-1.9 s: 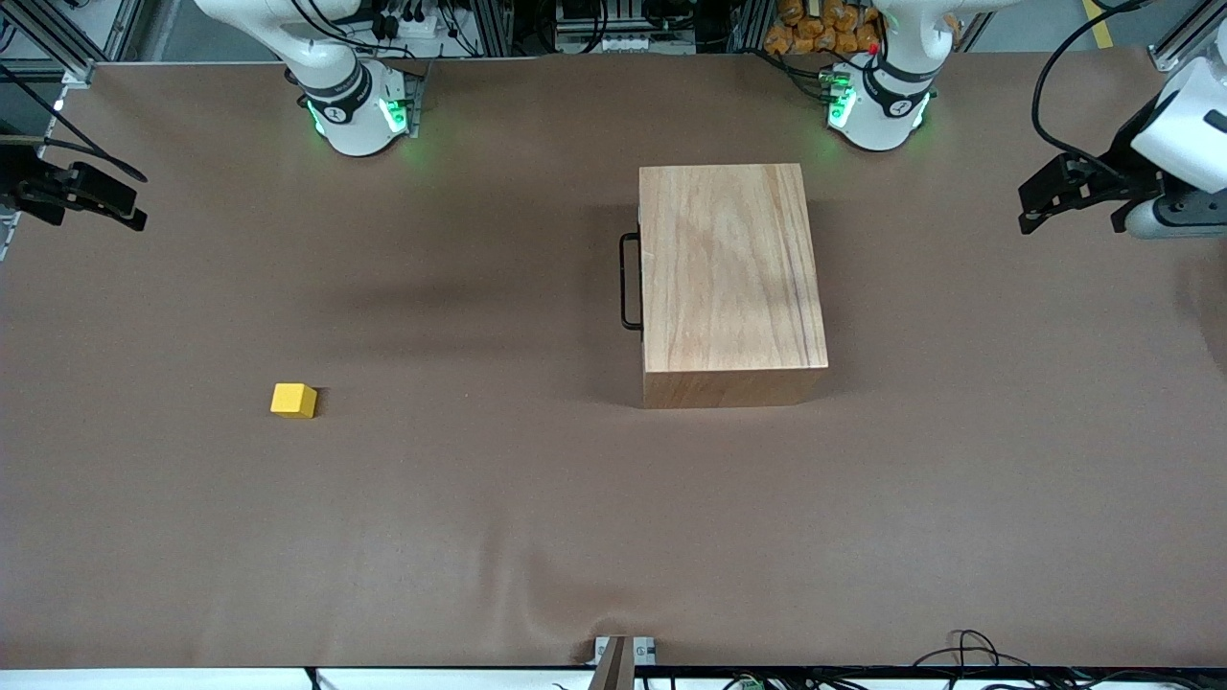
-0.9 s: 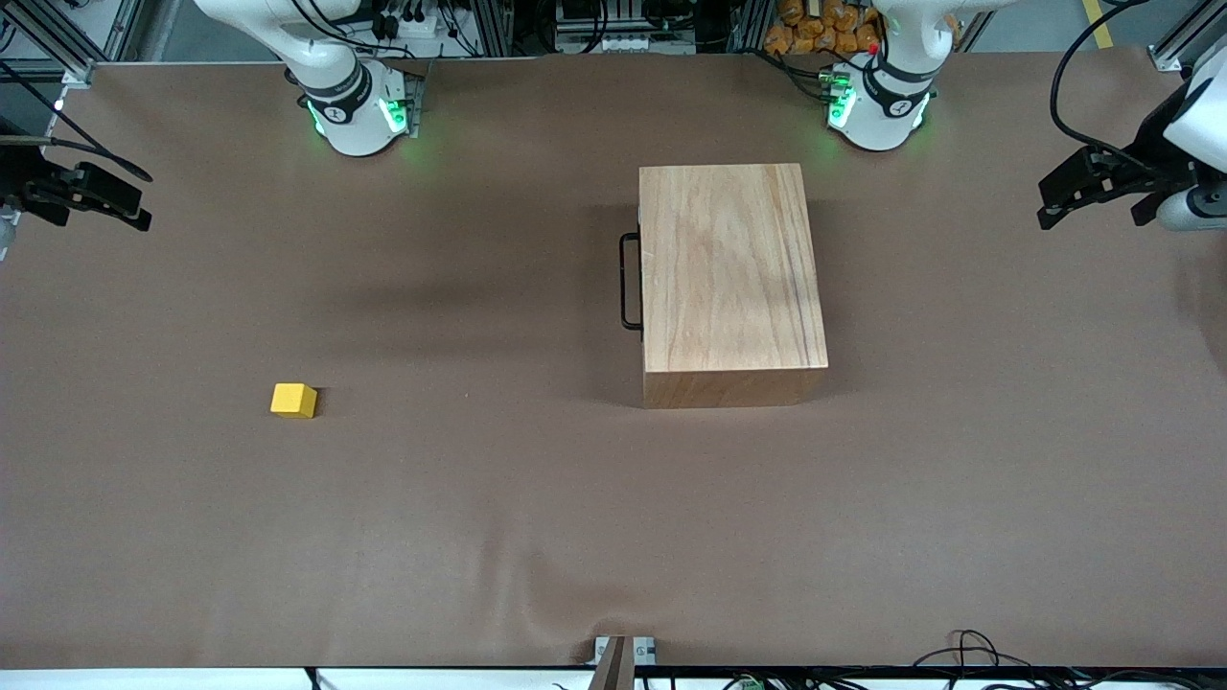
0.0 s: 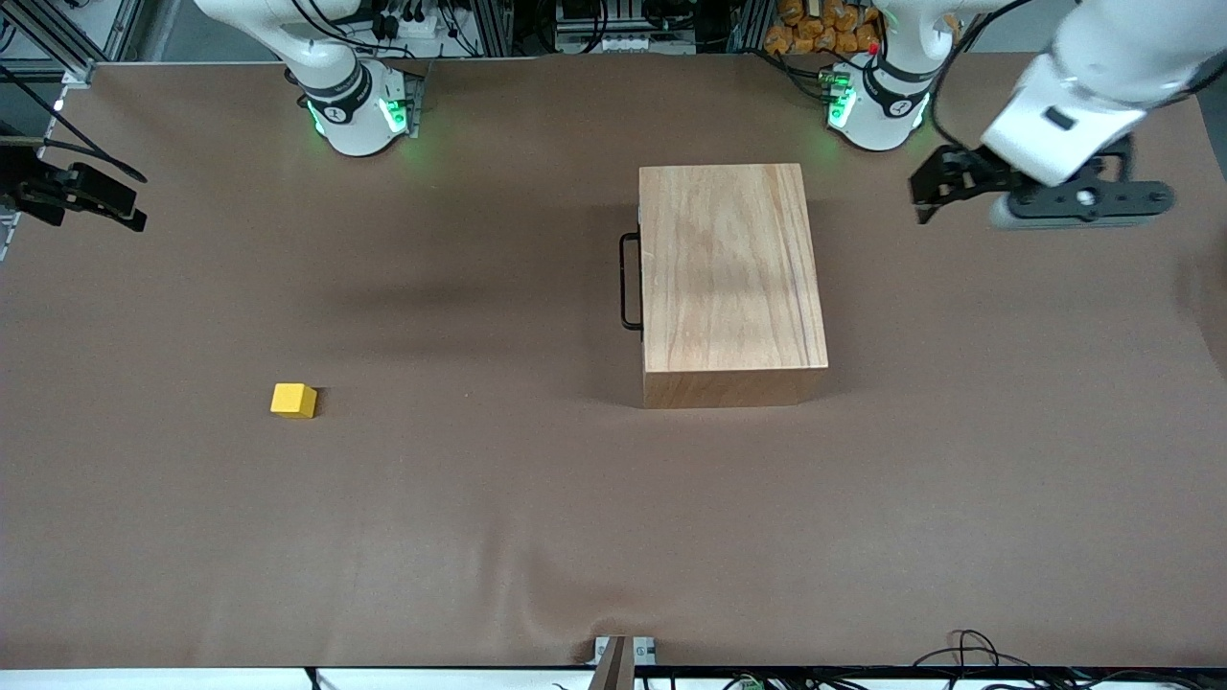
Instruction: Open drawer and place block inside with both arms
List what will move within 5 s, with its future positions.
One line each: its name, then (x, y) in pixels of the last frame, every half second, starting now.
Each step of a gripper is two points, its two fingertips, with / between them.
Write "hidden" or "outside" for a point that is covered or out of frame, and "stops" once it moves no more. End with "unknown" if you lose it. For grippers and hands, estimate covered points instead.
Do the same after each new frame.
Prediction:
wooden drawer with black handle: (719, 284) (719, 284) (719, 284) (719, 284) (719, 284) (719, 284) (719, 284) (718, 284) (717, 284) (704, 284) (692, 286)
robot's left gripper: (926, 217)/(1010, 215) (781, 243)/(857, 232) (659, 266)/(727, 250) (572, 269)/(633, 257) (559, 270)/(613, 260) (573, 283)/(622, 273) (577, 284)/(625, 276) (579, 285)/(626, 278) (574, 288)/(622, 282) (560, 289)/(609, 286) (546, 290)/(596, 288)

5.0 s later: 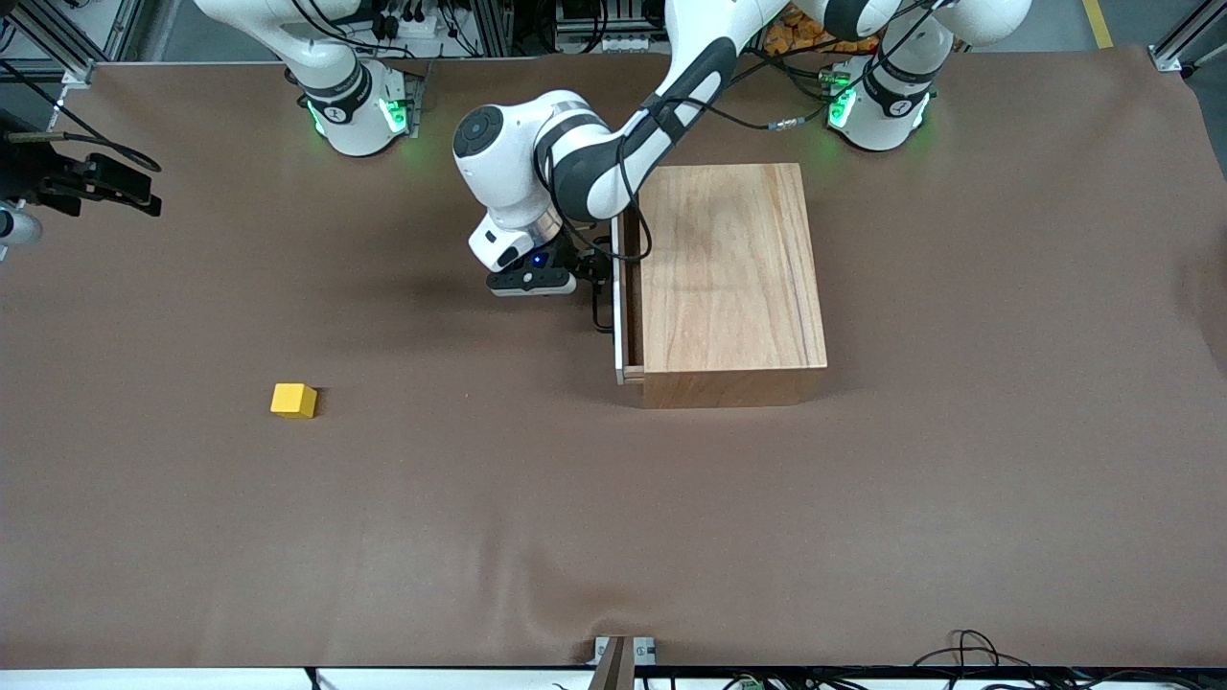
wooden drawer with black handle: (692, 286) (680, 286) (670, 286) (658, 286) (644, 287) (631, 287) stops
robot's left gripper: (546, 290)/(596, 288) (532, 290)/(583, 289) (525, 285)/(576, 286) (515, 275)/(566, 277) (489, 266)/(540, 273) (481, 268)/(532, 276) (454, 261)/(507, 273) (459, 238)/(521, 247) (585, 223)/(664, 219) (767, 232)/(852, 222) (910, 258)/(995, 242)
robot's right gripper: (82, 208)/(157, 208) (79, 213)/(154, 212) (76, 217)/(150, 214) (78, 231)/(152, 227) (83, 243)/(157, 238) (84, 244)/(158, 239) (92, 249)/(165, 244) (126, 299)/(193, 296) (181, 350)/(241, 349) (218, 387)/(273, 386) (249, 408)/(300, 404)

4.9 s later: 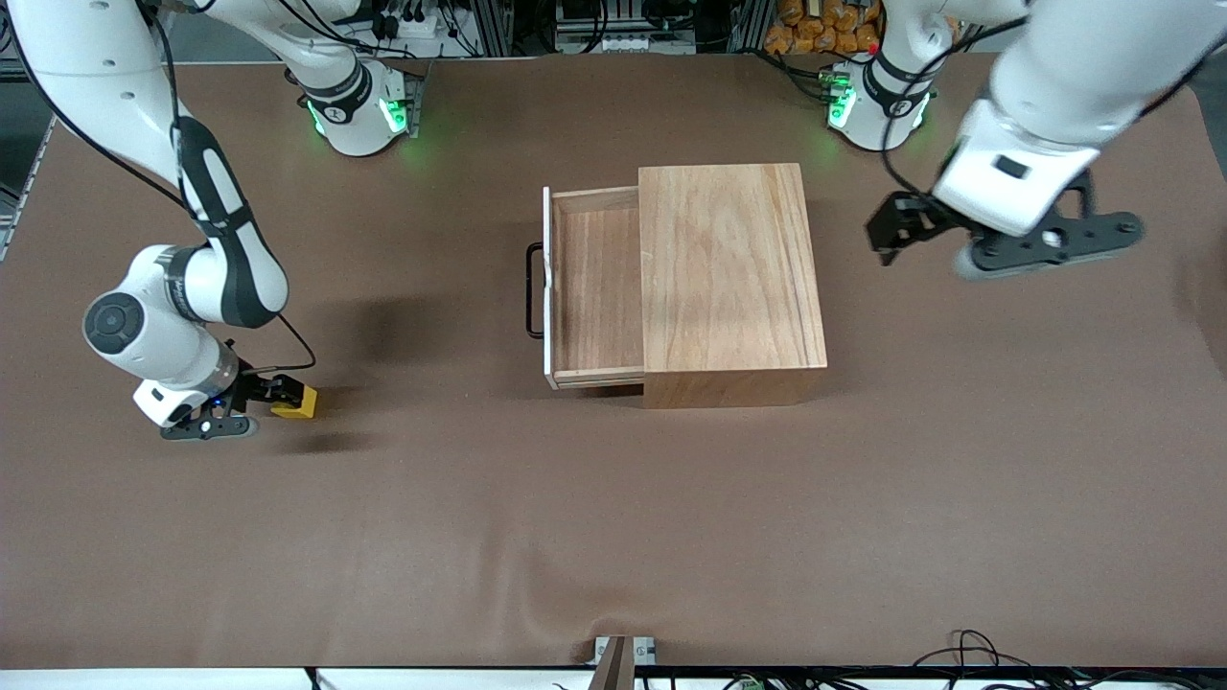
yellow block: (293, 401) (293, 401) (292, 397) (279, 378) (343, 351) (447, 323) (547, 288) (580, 283) (596, 288) stops
robot's left gripper: (883, 257)/(967, 242) (1032, 225)/(1117, 210) (1096, 184)/(1177, 172) (1092, 177)/(1176, 167) (1084, 182)/(1167, 171) (1070, 186)/(1158, 175) (1077, 193)/(1158, 183) (1075, 195)/(1154, 185) stops
robot's right gripper: (242, 406)/(294, 402) (263, 406)/(312, 404) (277, 407)/(305, 405) (262, 390)/(292, 384) (289, 364)/(320, 350) (416, 338)/(448, 325) (544, 294)/(578, 286) (559, 295)/(591, 290) (578, 298)/(609, 294) (569, 295)/(623, 290) (543, 304)/(599, 302)

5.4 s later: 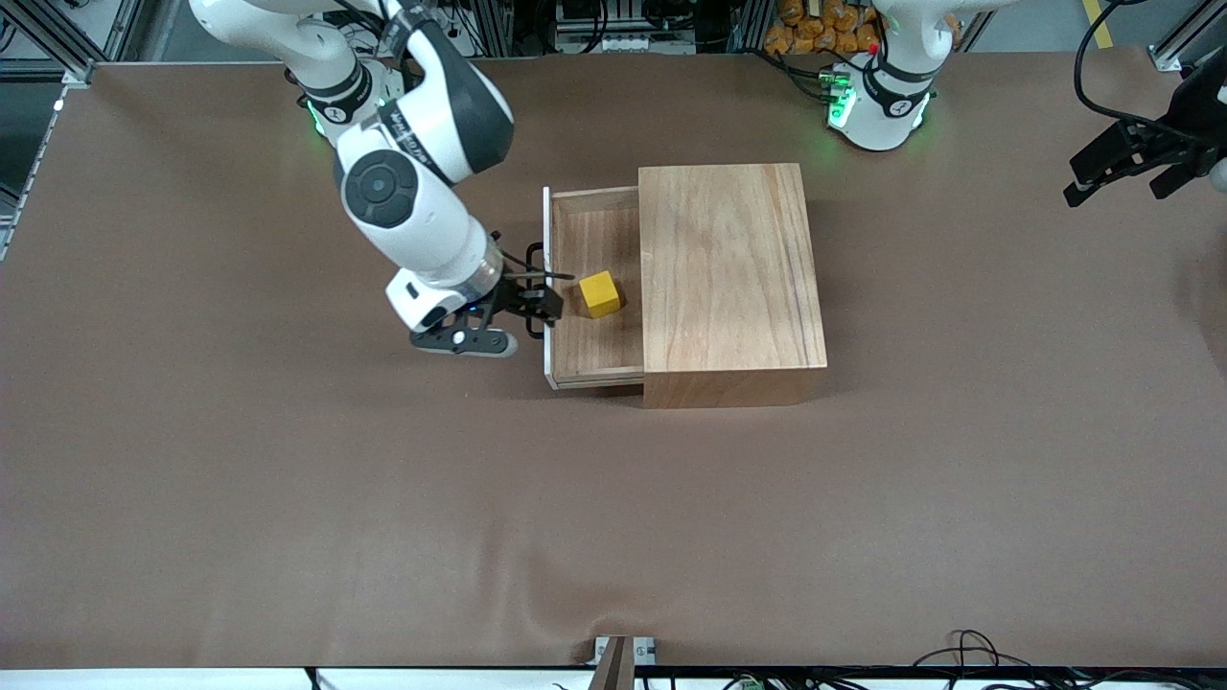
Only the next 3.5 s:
robot's right gripper: (491, 318)/(549, 321) (368, 332)/(429, 329) (243, 314)/(306, 308) (129, 266)/(201, 261) (92, 249)/(167, 245) (89, 244)/(162, 239) (60, 237)/(136, 234) (62, 235)/(138, 231)

